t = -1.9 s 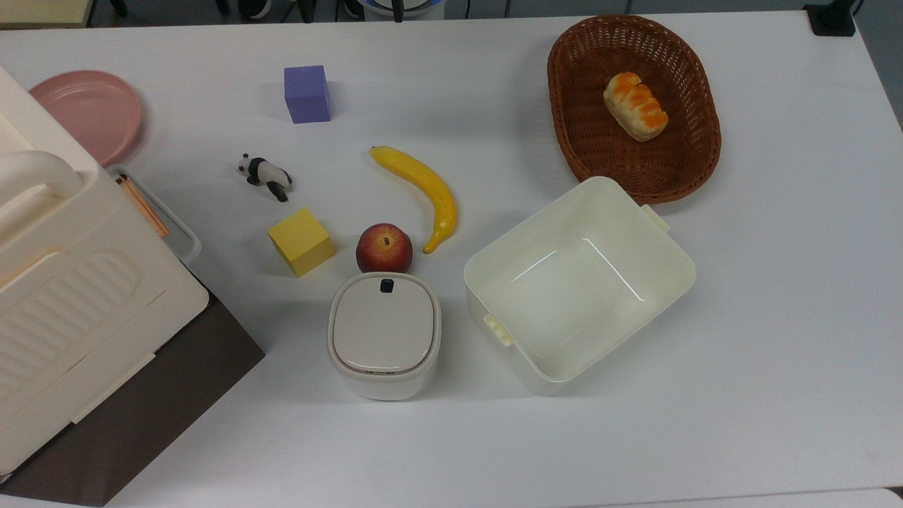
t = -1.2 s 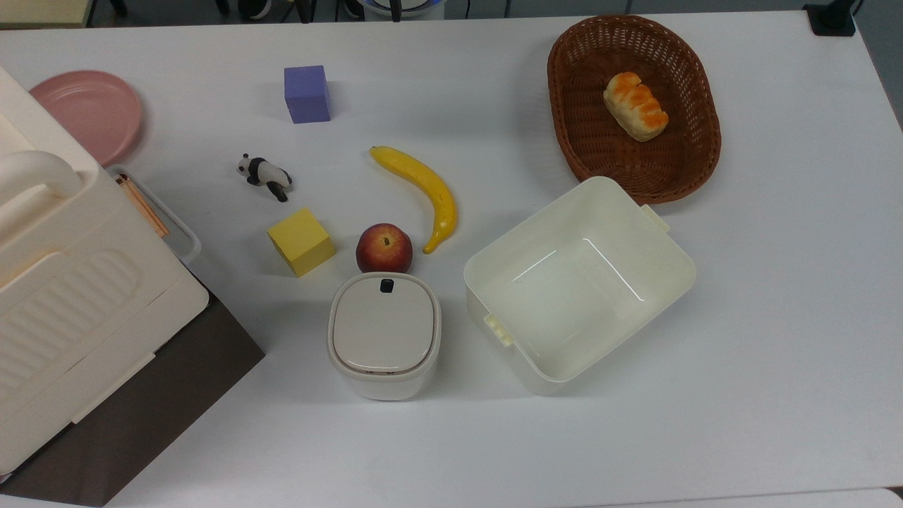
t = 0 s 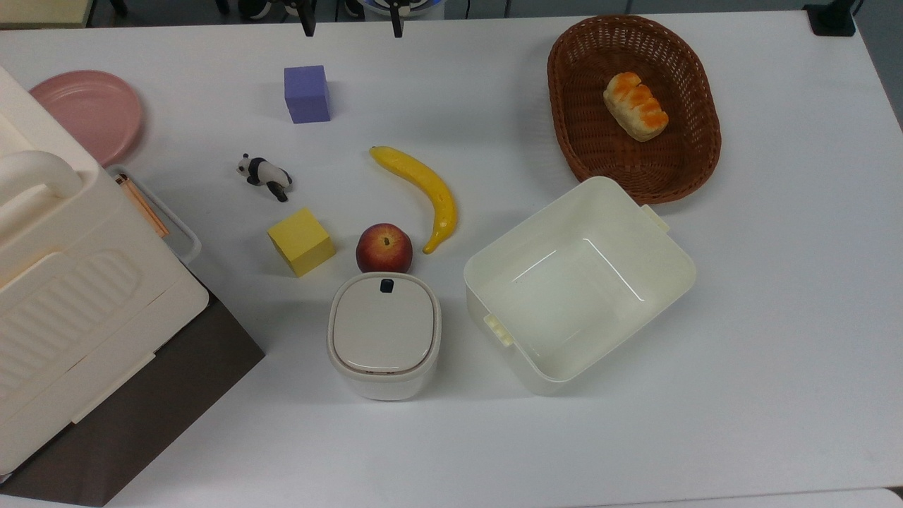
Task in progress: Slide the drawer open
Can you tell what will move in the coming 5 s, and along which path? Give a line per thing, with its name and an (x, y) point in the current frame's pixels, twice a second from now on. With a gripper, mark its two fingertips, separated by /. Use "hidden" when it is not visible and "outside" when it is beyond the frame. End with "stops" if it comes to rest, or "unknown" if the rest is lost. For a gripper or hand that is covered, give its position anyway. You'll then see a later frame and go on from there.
gripper: (314, 30)/(395, 31) (317, 31)/(397, 32) (297, 30)/(377, 33) (253, 44)/(330, 18) (214, 67)/(281, 31) (191, 135)/(257, 102) (189, 173)/(253, 140) (178, 194)/(240, 161) (158, 193)/(222, 163) (146, 199)/(210, 169) (150, 204)/(213, 173)

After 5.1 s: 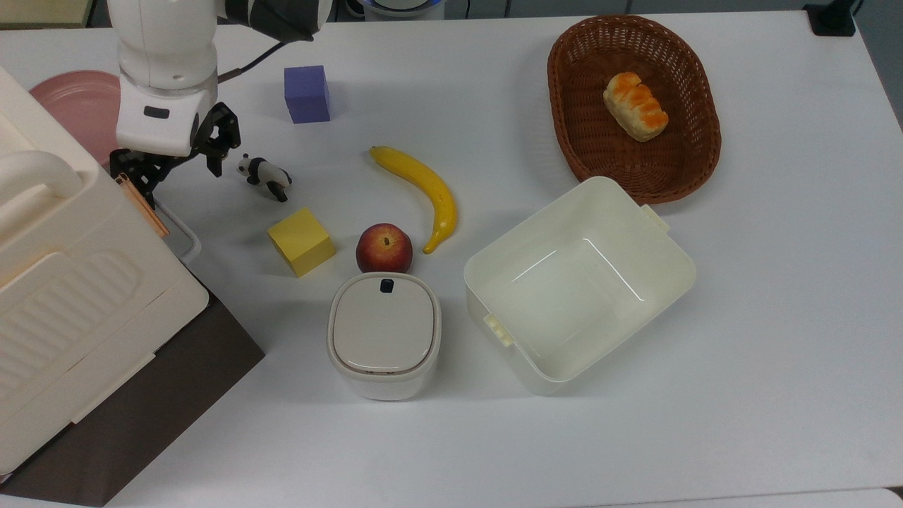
wooden drawer with white handle: (61, 292) (61, 292) (62, 291) (62, 291) (66, 288) (78, 279) (88, 272) (111, 266) (127, 260) (139, 252) (150, 244)
gripper: (151, 204)/(213, 174) (153, 207)/(215, 176) (158, 210)/(209, 184) (159, 210)/(208, 185) (163, 211)/(209, 187) (184, 212)/(228, 187) (195, 207)/(238, 181) (220, 202)/(261, 175) (235, 199)/(275, 172) (248, 190)/(286, 162) (259, 180)/(296, 153)

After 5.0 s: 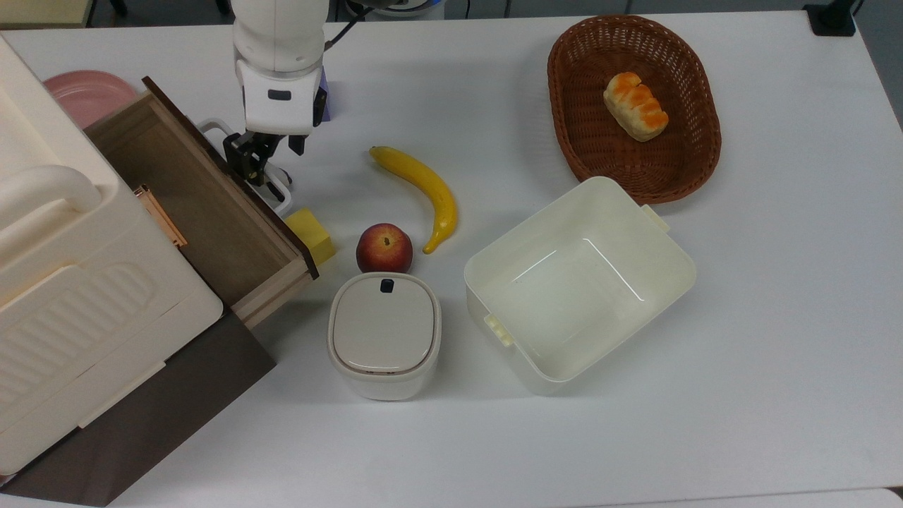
wooden drawer with white handle: (150, 244) (150, 244) (150, 242) (152, 236) (155, 231) (161, 228) (164, 228) stops
dark brown cabinet: (80, 317) (80, 317) (80, 316) (84, 311) (90, 306) stops
cream storage case with handle: (47, 270) (47, 270) (47, 268) (49, 263) (57, 256) stops
gripper: (259, 180)/(296, 153) (260, 179)/(297, 151) (259, 176)/(307, 139) (259, 166)/(307, 129) (263, 165)/(299, 137) (272, 157)/(293, 142) (274, 159)/(320, 121) (264, 158)/(314, 120) (260, 148)/(313, 110) (311, 41)/(374, 6) (322, 29)/(399, 29)

